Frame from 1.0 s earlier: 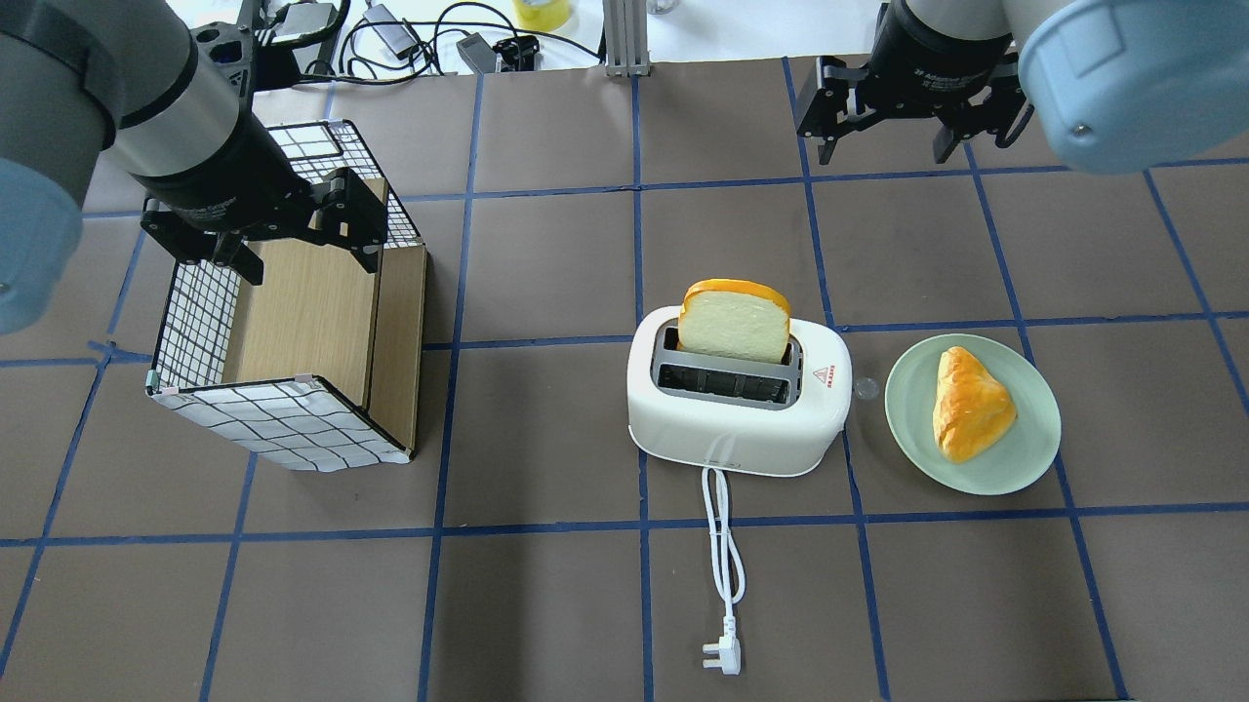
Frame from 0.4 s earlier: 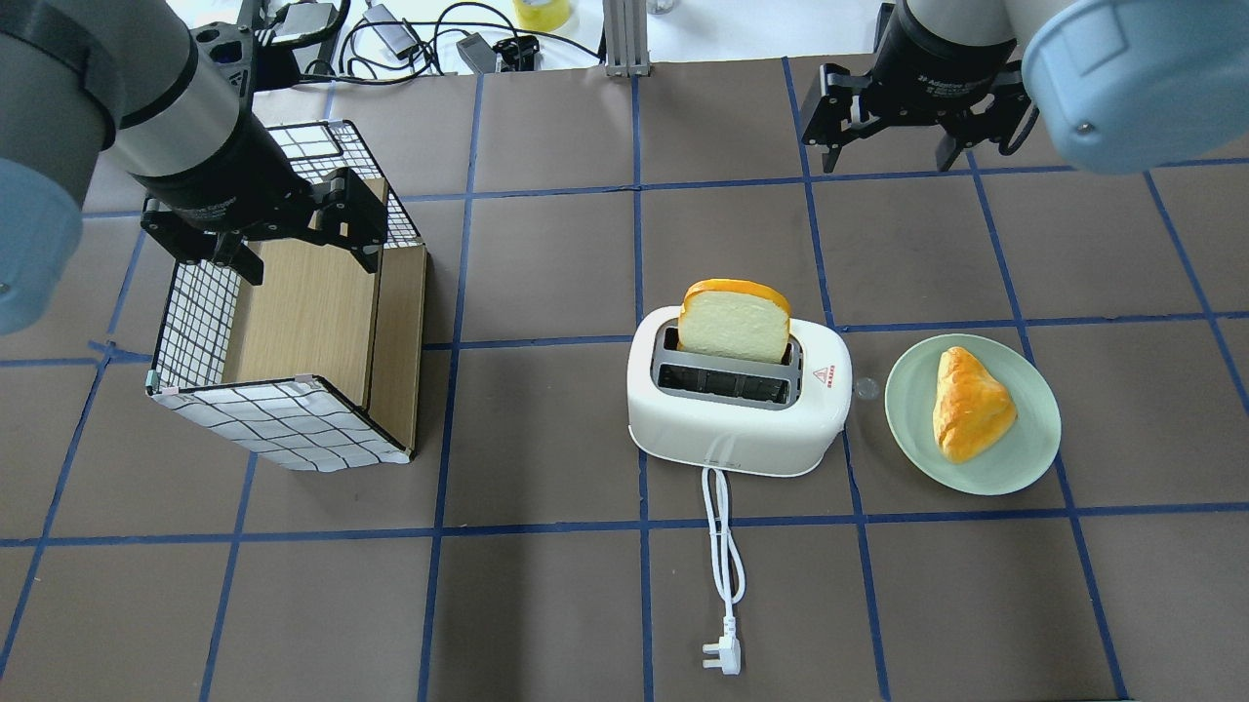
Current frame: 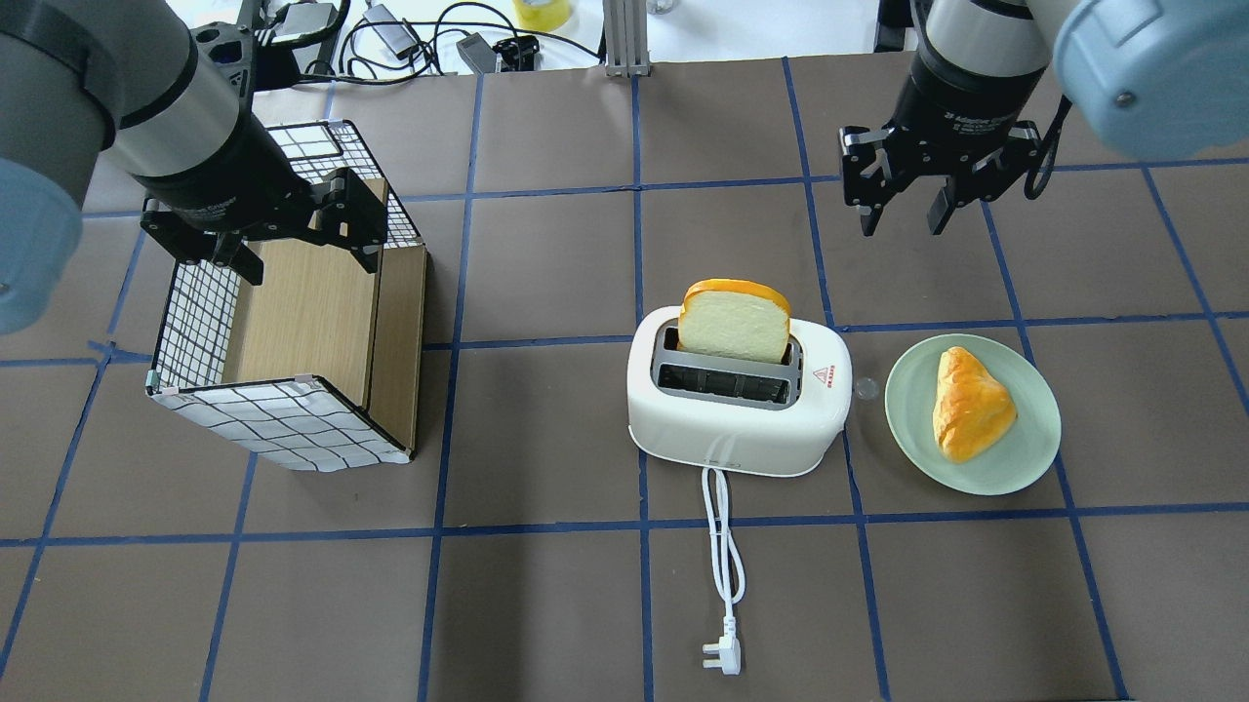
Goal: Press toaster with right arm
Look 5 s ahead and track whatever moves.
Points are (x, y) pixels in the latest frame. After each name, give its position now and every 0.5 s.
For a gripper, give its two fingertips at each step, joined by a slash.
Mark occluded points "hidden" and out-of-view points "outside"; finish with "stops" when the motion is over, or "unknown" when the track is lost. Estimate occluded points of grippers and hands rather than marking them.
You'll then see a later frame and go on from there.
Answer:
robot's right gripper: (859, 224)/(941, 223) (923, 297)/(925, 298) (894, 363)/(894, 363) (885, 378)/(885, 378) (869, 393)/(869, 394) (862, 397)/(863, 397) (857, 405)/(858, 406) (856, 410)/(856, 410) (892, 363)/(892, 363) (964, 251)/(970, 253) (948, 192)/(976, 195)

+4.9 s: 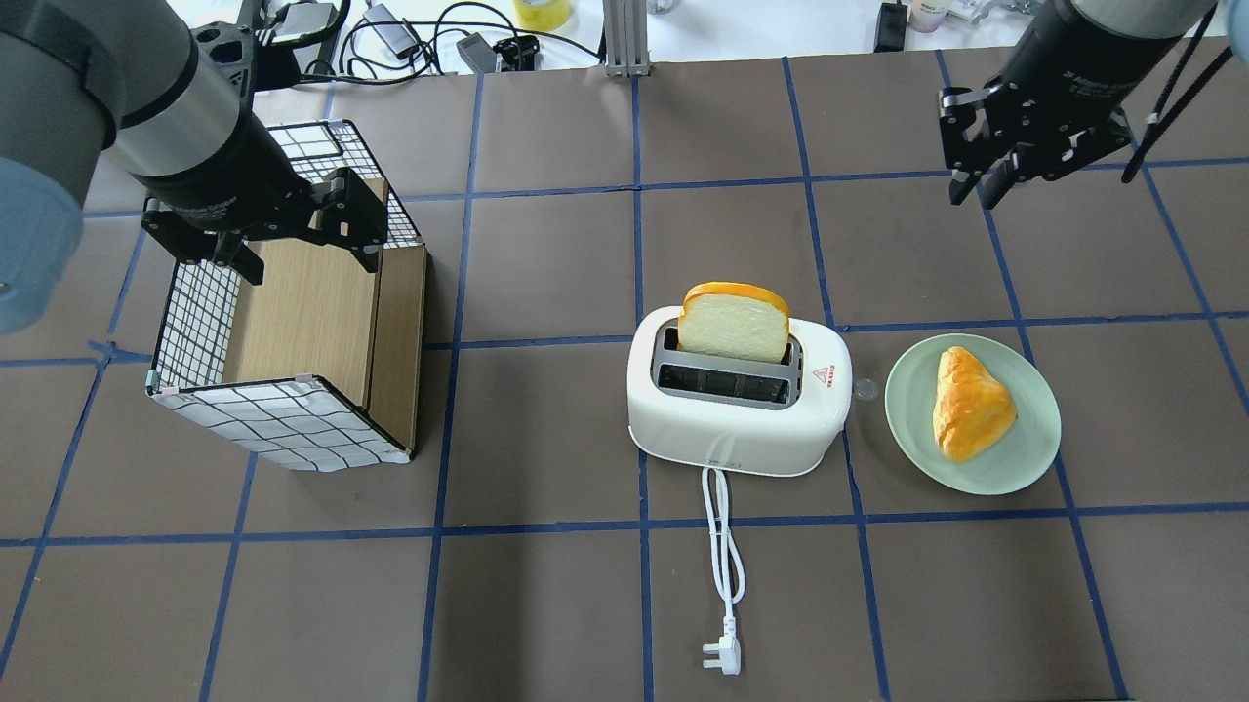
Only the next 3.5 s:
robot's right gripper: (956, 198)/(983, 202) (891, 158)/(987, 165) (878, 156)/(984, 164) (876, 154)/(983, 161) (875, 156)/(981, 163) (867, 164)/(971, 173) stops

